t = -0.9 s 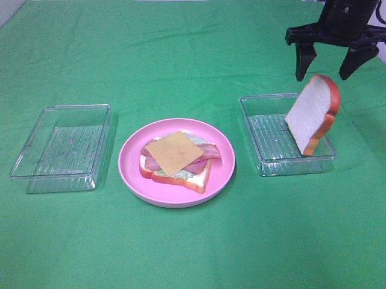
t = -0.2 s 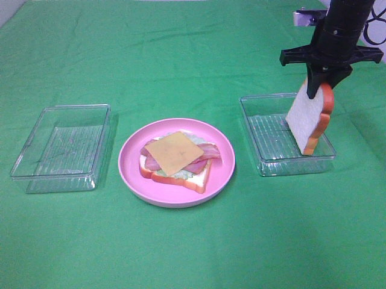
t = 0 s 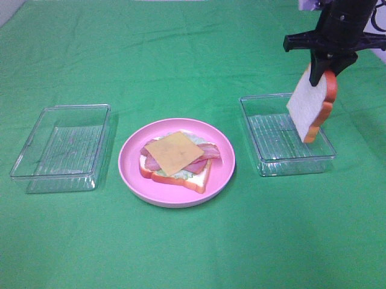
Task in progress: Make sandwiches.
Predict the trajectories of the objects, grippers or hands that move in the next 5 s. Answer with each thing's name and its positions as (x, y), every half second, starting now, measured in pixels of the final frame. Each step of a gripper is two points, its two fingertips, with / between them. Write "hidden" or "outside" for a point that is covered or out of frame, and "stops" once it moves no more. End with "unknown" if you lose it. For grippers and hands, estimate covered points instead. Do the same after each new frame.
white bread slice: (312, 103) (249, 107) (185, 112) (162, 135) (168, 143) (174, 151) stops
black robot gripper: (314, 86)/(329, 81) (255, 90)/(269, 90) (196, 94)/(209, 100) (176, 118)/(190, 126) (178, 121)/(198, 133) (199, 122)/(235, 135) (265, 92)/(310, 90) (356, 109)/(385, 110) outside outside outside

